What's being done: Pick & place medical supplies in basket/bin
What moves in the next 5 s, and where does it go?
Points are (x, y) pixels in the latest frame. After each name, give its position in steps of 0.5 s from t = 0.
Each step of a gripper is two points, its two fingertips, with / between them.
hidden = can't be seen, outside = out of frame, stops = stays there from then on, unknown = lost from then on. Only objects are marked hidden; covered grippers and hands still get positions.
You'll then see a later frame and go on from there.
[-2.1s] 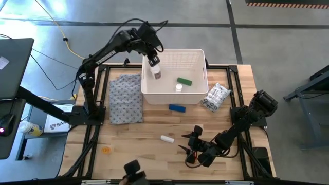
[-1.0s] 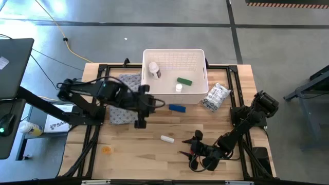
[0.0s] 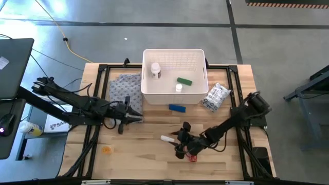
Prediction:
white gauze roll: (168, 139) (168, 139) (168, 139) (168, 137) (168, 137) (167, 136) (167, 127) (175, 95) (179, 80) (181, 69) (178, 70)
robot's right gripper: (168, 142)/(170, 134) (166, 144)/(169, 137) (166, 141)/(169, 134) (167, 140)/(170, 133) (168, 141)/(170, 134) (169, 140)/(170, 136) (166, 132)/(167, 130) (179, 93)/(181, 91) (182, 74)/(183, 73) (181, 72)/(182, 71) (178, 75)/(180, 74)

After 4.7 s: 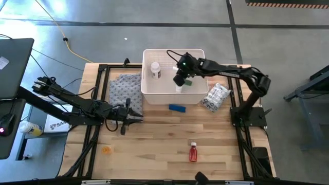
white gauze roll: (178, 69) (178, 71) (174, 72) (172, 74) (171, 75) (171, 78) stops
robot's right gripper: (179, 73)/(180, 72) (176, 75)/(177, 73) (173, 75)/(175, 74) (171, 75)/(172, 74) (170, 77)/(171, 76) (170, 75)/(173, 72) (170, 73)/(175, 67) (174, 80)/(179, 72) (177, 119)/(181, 110) (181, 138)/(184, 129) (190, 154)/(192, 145)

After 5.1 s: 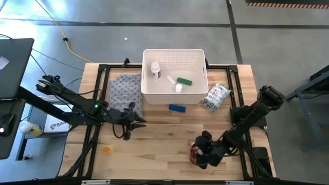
robot's left gripper: (146, 121)/(146, 126) (135, 123)/(134, 128) (113, 144)/(112, 148) (115, 149)/(115, 153) (108, 152)/(108, 159) (104, 150)/(105, 163) (104, 145)/(105, 158) (106, 142)/(107, 156) (105, 143)/(106, 155) (106, 145)/(106, 153) (104, 146)/(104, 154)
robot's right gripper: (191, 155)/(193, 146) (186, 149)/(189, 139) (183, 143)/(186, 133) stops

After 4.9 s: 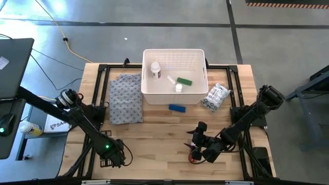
orange pill bottle with white cap: hidden hidden hidden (153, 131) (161, 142) (162, 140) (161, 140) (158, 141) stops
robot's left gripper: (105, 146)/(105, 154) (104, 144)/(103, 153) (135, 127)/(133, 136) (151, 127)/(149, 135) (158, 139)/(158, 147) (159, 136)/(157, 144) (159, 134)/(156, 143) (157, 136)/(156, 141) (156, 132)/(155, 136) (152, 135)/(151, 139) (151, 134)/(150, 139)
robot's right gripper: (184, 143)/(187, 133) (184, 143)/(187, 133) (185, 145)/(187, 135) (184, 145)/(187, 134) (178, 154)/(179, 142) (174, 149)/(176, 138) (167, 142)/(169, 131) (168, 145)/(170, 135) (159, 147)/(163, 138) stops

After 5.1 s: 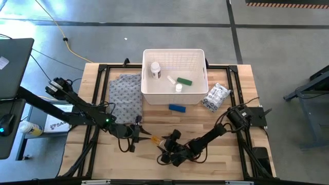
orange pill bottle with white cap: (158, 141) (158, 139) (159, 138) (167, 114) (172, 99) (177, 83) (182, 74) (184, 73) hidden hidden hidden
robot's left gripper: (151, 134)/(150, 139) (151, 134)/(150, 139) (150, 134)/(149, 139) (149, 132)/(148, 137) (148, 131)/(147, 135) (148, 129)/(147, 133) stops
robot's right gripper: (157, 146)/(162, 137) (158, 143)/(161, 137) (159, 143)/(162, 136) (168, 118)/(171, 110) (172, 76)/(176, 69) (180, 77)/(184, 72) (183, 79)/(186, 74) (187, 73)/(192, 68) (180, 79)/(183, 74) (185, 84)/(188, 80) (185, 87)/(188, 83)

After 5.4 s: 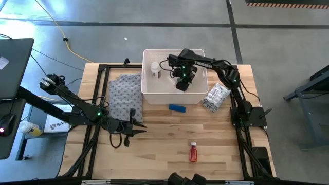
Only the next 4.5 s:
robot's right gripper: (188, 89)/(190, 85) (186, 91)/(189, 86) (182, 80)/(185, 74) (193, 73)/(199, 65) (204, 106)/(210, 98) (210, 121)/(215, 114) (215, 115)/(222, 109) (215, 110)/(222, 106) (214, 108)/(221, 104) (215, 108)/(219, 106)

